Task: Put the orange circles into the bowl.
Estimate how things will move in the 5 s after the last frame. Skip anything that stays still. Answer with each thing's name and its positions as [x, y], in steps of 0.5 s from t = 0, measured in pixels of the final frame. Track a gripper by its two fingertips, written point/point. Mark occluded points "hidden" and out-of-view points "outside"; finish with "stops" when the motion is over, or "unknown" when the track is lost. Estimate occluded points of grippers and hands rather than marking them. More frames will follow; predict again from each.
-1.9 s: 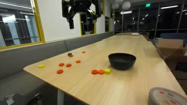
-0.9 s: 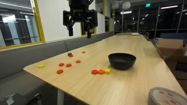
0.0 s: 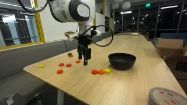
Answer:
gripper: [85, 65]/[80, 60] [80, 68]/[80, 62] [76, 73]/[82, 67] [78, 78]/[86, 71] [89, 77]/[93, 69] [96, 74]/[96, 65] [91, 75]/[91, 67] [94, 75]/[94, 67] [95, 72]/[94, 65] [93, 73]/[93, 67] [93, 75]/[93, 68]

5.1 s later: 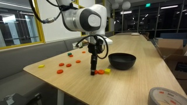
red-orange disc: [95, 72] [96, 70] [100, 66] [108, 60] [115, 53] hidden hidden hidden hidden hidden hidden
gripper: [93, 75]/[93, 69] [93, 74]/[93, 71] [98, 67]/[97, 65] [103, 58]/[101, 56] [114, 56]/[112, 54] [121, 57]/[116, 55] [105, 59]/[100, 55] [91, 64]/[89, 60] [91, 70]/[93, 65] [93, 75]/[97, 69] [98, 75]/[101, 69]

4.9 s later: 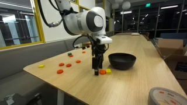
orange disc: [102, 72] [102, 72] [102, 72] [102, 72] [102, 72] [102, 72] [102, 72] [102, 72] [102, 72] [102, 71] [104, 67]
gripper: [97, 75]/[100, 69] [103, 77]/[104, 68] [97, 72]/[97, 64] [98, 73]/[98, 64] [99, 71]/[97, 63] [101, 74]/[98, 67] [101, 74]/[100, 68] [101, 74]/[101, 68] [103, 75]/[103, 68] [103, 73]/[103, 69] [104, 72]/[104, 69]

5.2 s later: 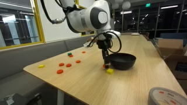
orange disc: [106, 66] [108, 59] [113, 56] [118, 55] hidden hidden hidden hidden hidden hidden hidden
gripper: [107, 68]/[106, 65] [110, 60]/[109, 57] [115, 58]/[113, 55] [121, 57]/[118, 54] [116, 54]/[110, 51] [100, 50]/[92, 48] [90, 57]/[82, 55] [86, 60]/[80, 58] [83, 63]/[78, 60] [83, 64]/[78, 61] [82, 62]/[78, 58]

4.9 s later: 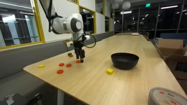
orange disc: [78, 62] [78, 62] [78, 62] [78, 62] [78, 62] [78, 62] [78, 62] [79, 61] [81, 59] [93, 53] [109, 48]
gripper: [82, 62]/[78, 59] [80, 60]/[76, 57] [79, 61]/[74, 58] [79, 61]/[75, 58] [80, 62]/[76, 59] [81, 62]/[76, 59] [81, 63]/[76, 60] [80, 63]/[78, 61] [83, 60]/[80, 59] [94, 53]/[92, 52] [110, 49]/[108, 48]

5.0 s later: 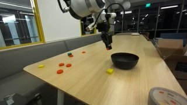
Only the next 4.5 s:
orange disc: [109, 48] [118, 55] [123, 60] stops
gripper: [110, 49]/[108, 48] [121, 51]/[119, 50] [121, 52]/[115, 50] [111, 46]/[104, 46] [110, 44]/[101, 45] [108, 45]/[99, 46] [104, 46]/[96, 47] [99, 49]/[91, 50] [94, 50]/[86, 51] [92, 49]/[84, 51]

